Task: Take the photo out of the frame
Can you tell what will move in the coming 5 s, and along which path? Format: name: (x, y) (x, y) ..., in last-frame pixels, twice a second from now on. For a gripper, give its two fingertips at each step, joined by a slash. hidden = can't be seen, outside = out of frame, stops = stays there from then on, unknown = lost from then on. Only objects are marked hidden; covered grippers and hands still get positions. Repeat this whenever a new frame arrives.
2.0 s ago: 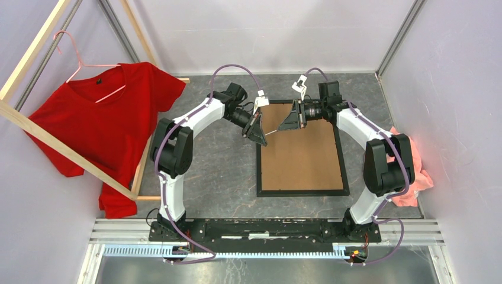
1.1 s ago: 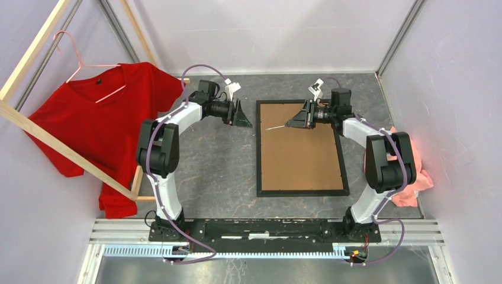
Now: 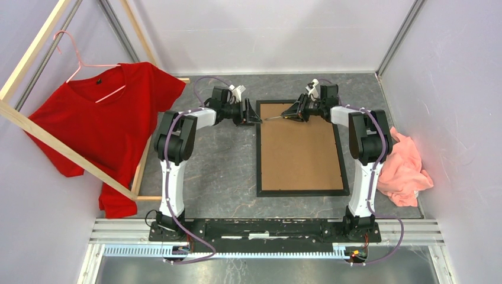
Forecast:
thin screwdriver: (282, 117) (282, 118) (281, 118) (280, 118) (279, 118) (279, 118) (277, 116) (276, 117) (274, 113) (271, 113) (267, 111)
robot's right gripper: (283, 115)/(284, 116) (282, 117)/(283, 118) (281, 117)/(282, 119) (280, 117)/(281, 119) (280, 117)/(281, 119) (279, 117)/(280, 118) (276, 115)/(277, 116) (275, 116)/(276, 117) (272, 111)/(273, 112) (268, 111)/(270, 112) (263, 110)/(265, 111)

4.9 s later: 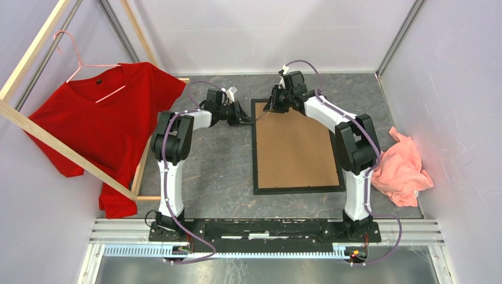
black picture frame with brown backing: (295, 145) (295, 145) (295, 145) (296, 145) (299, 145) (299, 145) (299, 145) (299, 145) (299, 145) (294, 142) (286, 137)
thin screwdriver: (267, 111) (265, 111) (265, 111) (259, 111) (289, 105) (322, 115) (338, 109) (341, 110) (345, 111) stops
robot's left gripper: (253, 123)/(254, 123) (253, 123)/(254, 123) (253, 123)/(254, 123) (254, 123)/(255, 122) (255, 123)/(257, 122) (244, 99)/(257, 100) (252, 82)/(264, 92) (260, 93)/(271, 104) (261, 95)/(268, 103) (256, 98)/(260, 101) (224, 107)/(227, 107)
robot's right gripper: (263, 110)/(266, 111) (260, 111)/(263, 111) (260, 111)/(263, 111) (256, 110)/(259, 110) (291, 102)/(293, 102) (326, 110)/(328, 111) (343, 109)/(345, 109) stops

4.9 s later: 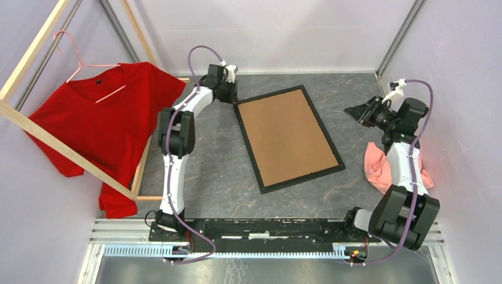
robot's left gripper: (233, 101)/(237, 102) (219, 122)/(227, 121) (227, 126)/(235, 134) (246, 152)/(245, 170) (256, 160)/(247, 175) (261, 164)/(252, 177) (261, 168)/(253, 177) (260, 170)/(256, 176) (261, 172)/(257, 177) (269, 179)/(266, 184) (277, 179)/(276, 184)

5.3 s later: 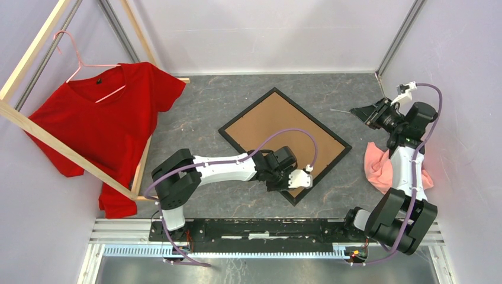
robot's left gripper: (280, 183)/(280, 189) (279, 173)/(278, 186) (258, 149)/(254, 169) (253, 146)/(244, 164) (259, 157)/(249, 172) (260, 161)/(252, 172) (258, 164)/(256, 167) (258, 164)/(256, 167) (258, 149)/(251, 165) (239, 134)/(234, 153) (238, 138)/(232, 153)

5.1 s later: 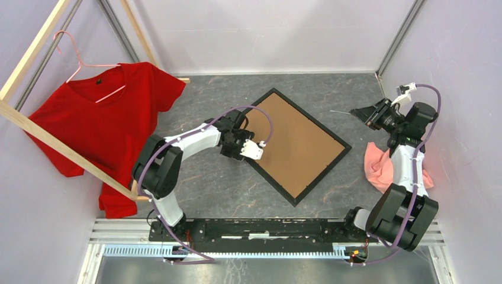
robot's left gripper: (239, 138)/(233, 153) (240, 141)/(235, 153) (241, 145)/(238, 152) (239, 148)/(238, 150) (243, 147)/(237, 162) (250, 158)/(245, 170) (250, 162)/(249, 166) (249, 165)/(249, 167) (261, 177)/(258, 191) (290, 181)/(281, 202) (305, 171)/(302, 193)

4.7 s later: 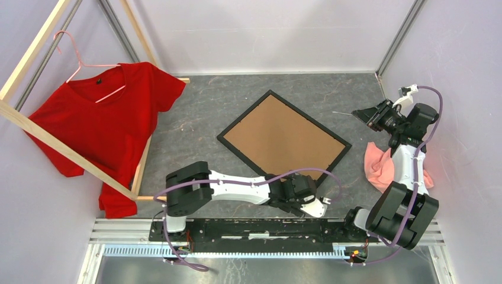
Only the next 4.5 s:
black picture frame with brown backing: (284, 146) (292, 135) (292, 135) (292, 135) (291, 136) (291, 138) (290, 139) (288, 146) stops
robot's left gripper: (297, 178)/(290, 199) (305, 158)/(308, 180) (268, 113)/(281, 131) (227, 102)/(243, 111) (230, 120)/(242, 125) (233, 125)/(237, 126) (232, 134)/(235, 134) (228, 151)/(231, 151) (228, 114)/(238, 115) (239, 108)/(249, 109)

